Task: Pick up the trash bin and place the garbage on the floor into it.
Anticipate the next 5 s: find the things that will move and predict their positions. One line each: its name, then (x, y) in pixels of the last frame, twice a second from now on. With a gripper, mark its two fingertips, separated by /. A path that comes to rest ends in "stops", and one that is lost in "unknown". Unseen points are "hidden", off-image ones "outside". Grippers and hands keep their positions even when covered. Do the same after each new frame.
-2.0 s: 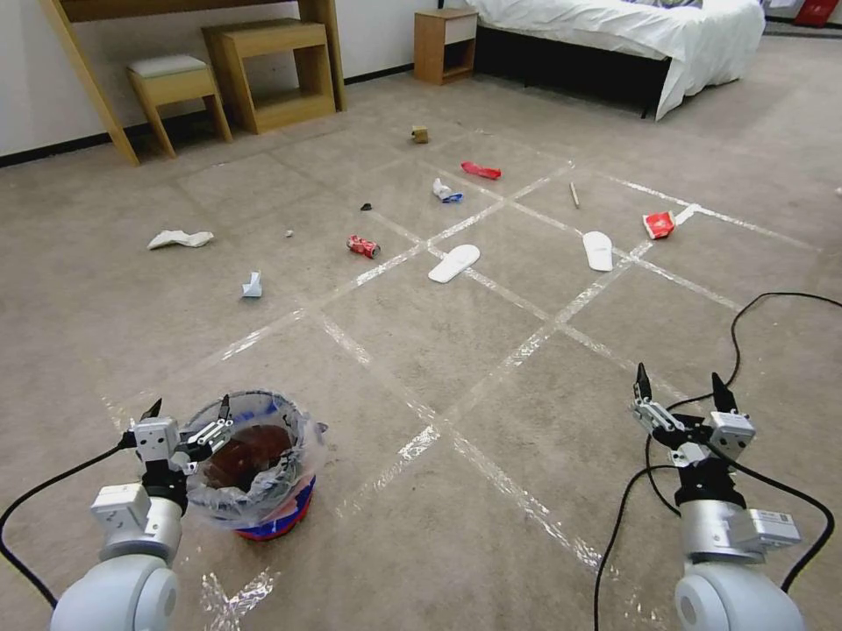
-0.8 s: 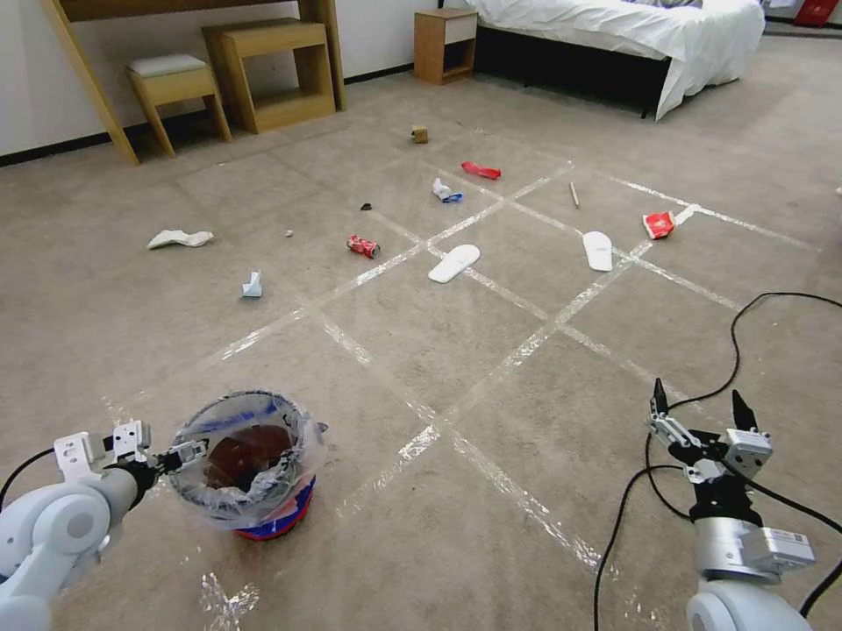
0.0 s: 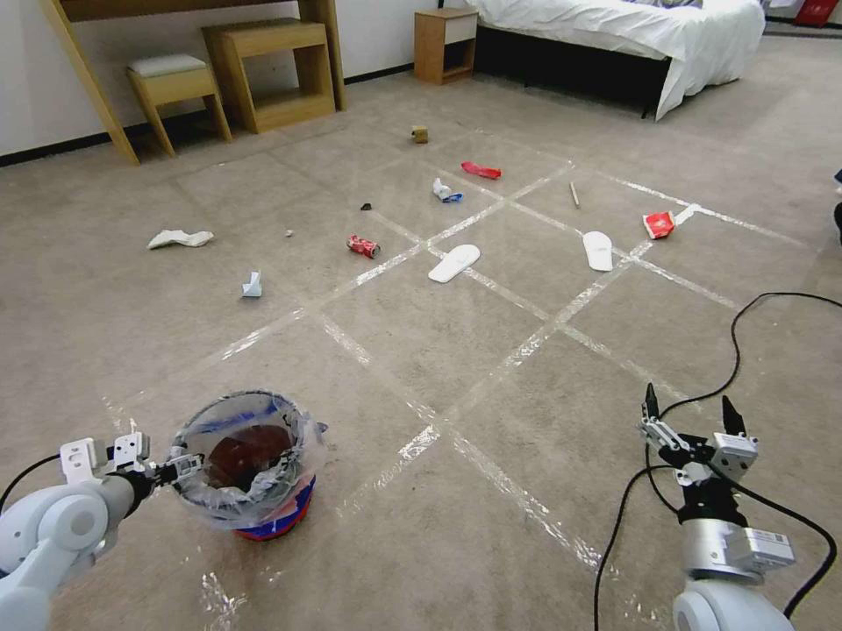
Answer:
trash bin with plastic liner: (250, 464) (247, 465) (247, 464) (247, 471) (238, 447) (231, 430) (234, 435) (238, 440) stops
white slipper: (454, 263) (454, 263) (454, 263) (454, 263) (454, 263) (454, 263) (453, 266) (453, 268) (453, 278) (456, 291) (458, 306)
robot's left gripper: (150, 474)/(205, 458) (165, 476)/(209, 462) (182, 472)/(197, 467) (189, 469)/(190, 469) (188, 445)/(188, 445) (159, 421)/(160, 421) (162, 431)/(163, 431) (175, 433)/(176, 433) stops
robot's right gripper: (725, 400)/(651, 386) (718, 399)/(646, 386) (715, 396)/(642, 384) (714, 396)/(642, 384) (722, 397)/(649, 384) (731, 387)/(658, 373) (742, 387)/(666, 375) (738, 389)/(660, 378) (732, 391)/(654, 381) stops

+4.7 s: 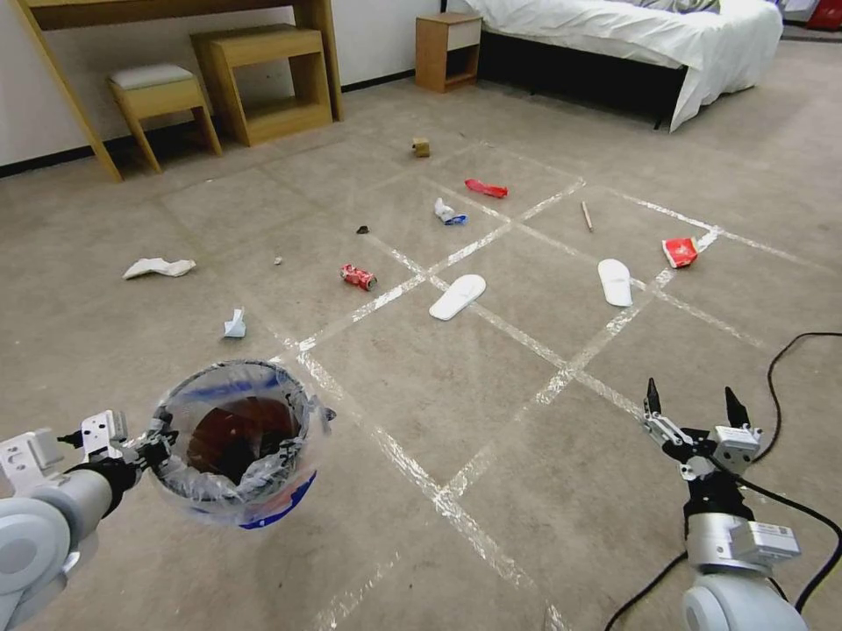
white slipper: (458, 297) (458, 313) (459, 329) (462, 348) (466, 371) (469, 396) (472, 416) (475, 431) (475, 438) (475, 444) (477, 456)

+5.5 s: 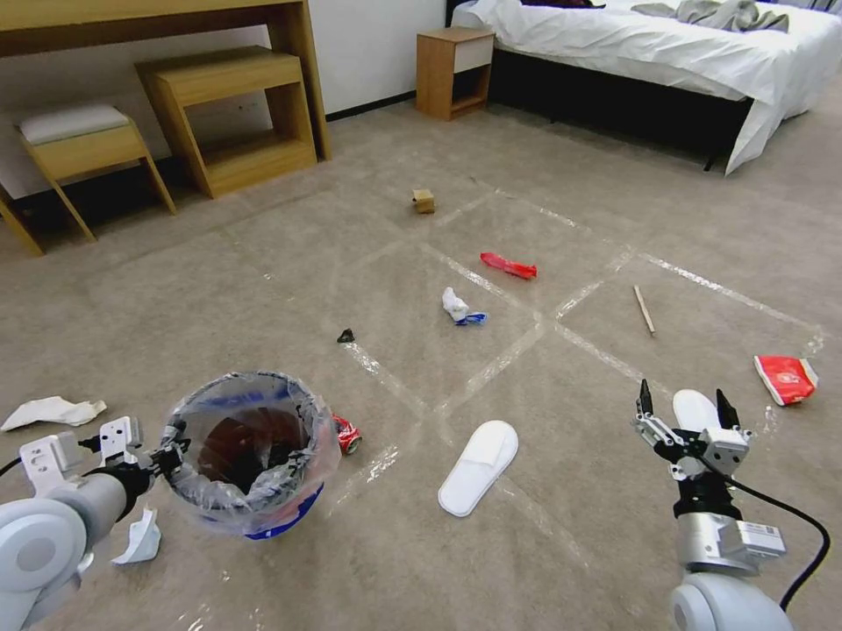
trash bin with plastic liner: (250, 455) (247, 459) (235, 466) (213, 474) (205, 477) (205, 486) (193, 502) (187, 507) stops
white slipper: (479, 468) (479, 470) (479, 471) (479, 471) (479, 471) (479, 471) (479, 471) (479, 471) (478, 470) (470, 464) (462, 459)
robot's left gripper: (186, 443)/(187, 443) (187, 444)/(188, 444) (169, 456)/(169, 456) (143, 470)/(143, 470) (136, 475)/(137, 475) (137, 483)/(138, 483) (123, 503)/(124, 502) (115, 508)/(116, 508) stops
robot's right gripper: (720, 394)/(645, 383) (721, 393)/(646, 382) (721, 391)/(646, 380) (713, 390)/(641, 378) (696, 400)/(631, 381) (595, 454)/(552, 425) (525, 464)/(490, 437) (510, 466)/(476, 439) (503, 465)/(470, 438) (496, 457)/(470, 438) (485, 454)/(474, 447)

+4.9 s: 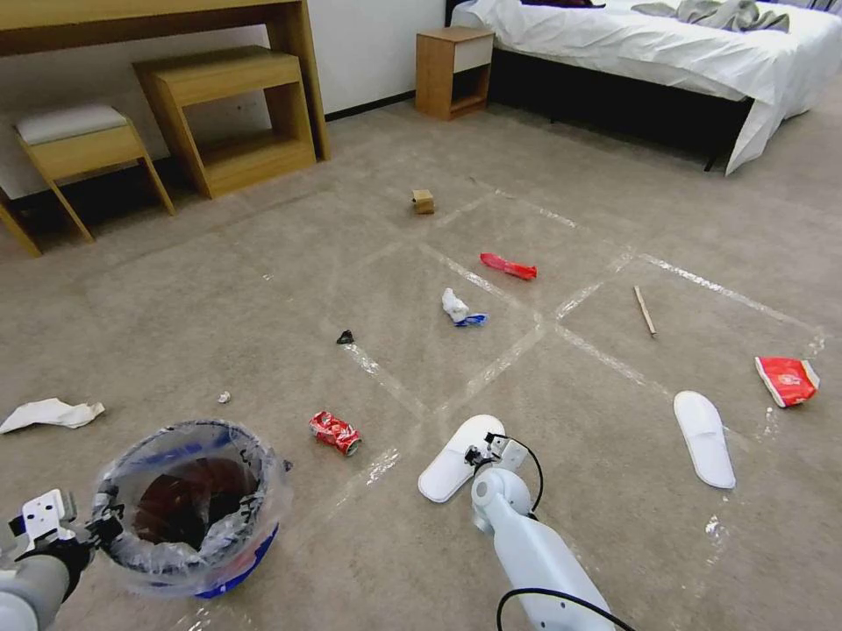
trash bin with plastic liner: (191, 509) (193, 511) (196, 513) (196, 513) (197, 515) (202, 518) (203, 517) (204, 515) (229, 490) (253, 475) (258, 463)
white slipper: (462, 459) (460, 459) (460, 457) (457, 454) (453, 451) (449, 451) (453, 444) (457, 436) (487, 367) (474, 309) (430, 280)
robot's left gripper: (120, 510)/(120, 510) (121, 513)/(122, 513) (125, 513)/(125, 513) (123, 516)/(124, 515) (126, 517)/(126, 516) (129, 520)/(130, 520) (132, 523)/(133, 523) (134, 516)/(134, 516) (157, 487)/(157, 487) (187, 471)/(187, 471) (193, 451)/(193, 450)
robot's right gripper: (486, 454)/(474, 446) (482, 457)/(473, 451) (482, 459)/(457, 444) (477, 457)/(450, 442) (472, 455)/(461, 449) (464, 454)/(461, 453) (459, 452)/(459, 452) (474, 435)/(474, 435) (521, 368)/(521, 368) (496, 309)/(496, 309) (459, 267)/(458, 267)

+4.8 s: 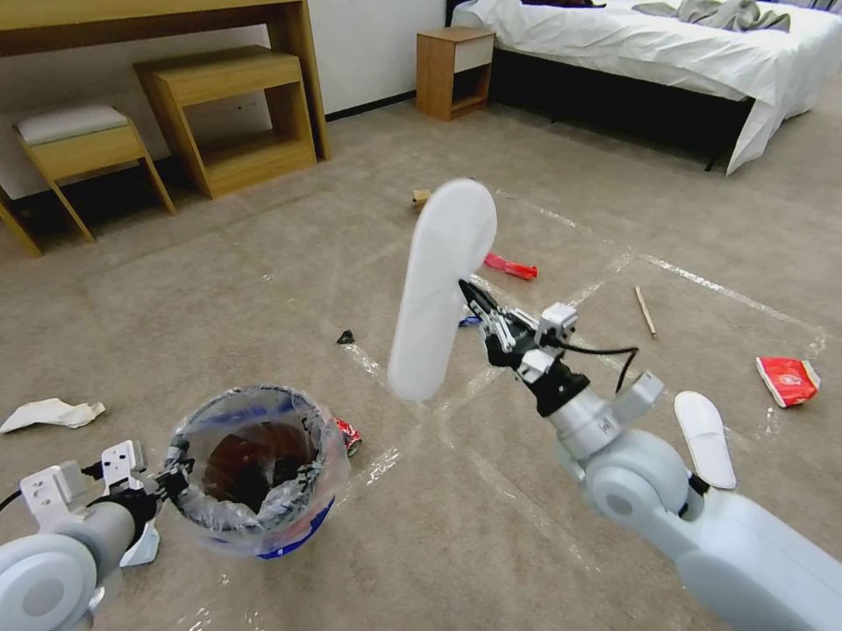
trash bin with plastic liner: (257, 471) (259, 452) (262, 454) (264, 455) (269, 456) (270, 458) (270, 460) (270, 459) (269, 457) (268, 455) (263, 452)
white slipper: (441, 287) (413, 270) (328, 280) (263, 323) (235, 341) (214, 352) (225, 363) (248, 375) (253, 412) (251, 444) (246, 442)
robot's left gripper: (190, 465)/(190, 465) (195, 445)/(195, 445) (200, 445)/(200, 445) (201, 443)/(201, 443) (204, 445)/(205, 445) (205, 445)/(205, 445) (203, 446)/(204, 446) (202, 446)/(203, 446) (202, 445)/(203, 445) (201, 445)/(201, 445) (195, 444)/(195, 443)
robot's right gripper: (466, 286)/(466, 286) (438, 267)/(438, 267) (352, 276)/(352, 276) (295, 313)/(295, 313) (264, 328)/(264, 328) (233, 337)/(233, 337) (256, 351)/(256, 352) (279, 363)/(279, 363) (279, 367)/(269, 381) (284, 353)/(254, 400) (358, 265)/(309, 310)

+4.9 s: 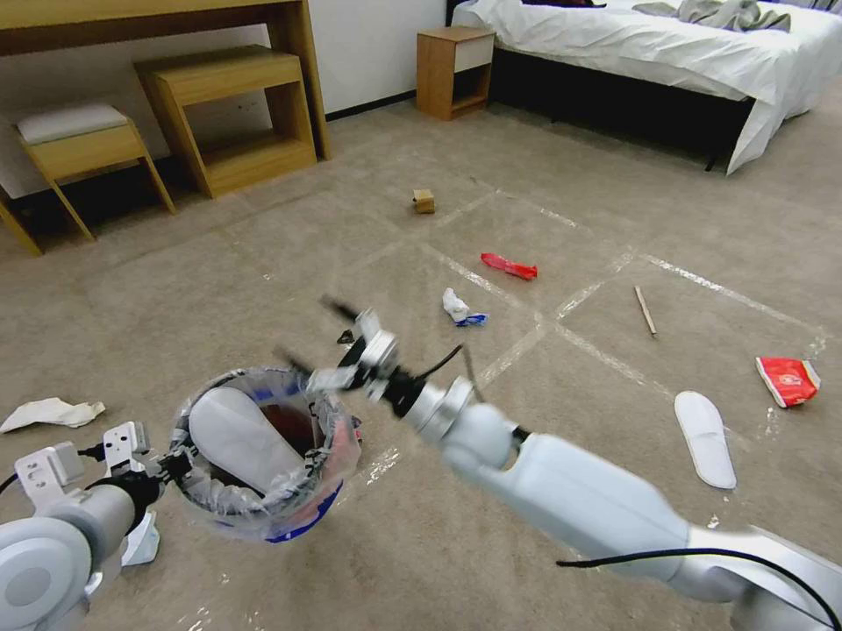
trash bin with plastic liner: (264, 454) (255, 447) (238, 450) (216, 461) (203, 464) stops
white slipper: (247, 443) (239, 438) (225, 443) (200, 452) (188, 456) (184, 460) stops
robot's left gripper: (197, 446)/(197, 446) (189, 441)/(189, 441) (171, 446)/(172, 446) (146, 459)/(146, 459) (134, 462)/(135, 462) (130, 469)/(131, 469) stops
robot's right gripper: (328, 298)/(282, 348) (530, 168)/(475, 184) (719, 185)/(653, 182) (756, 272)/(681, 265) (740, 306)/(669, 294) (720, 320)/(651, 309) (712, 321)/(643, 311) (707, 322)/(639, 313) (702, 322)/(635, 314) (695, 322)/(628, 315) (694, 321)/(628, 314)

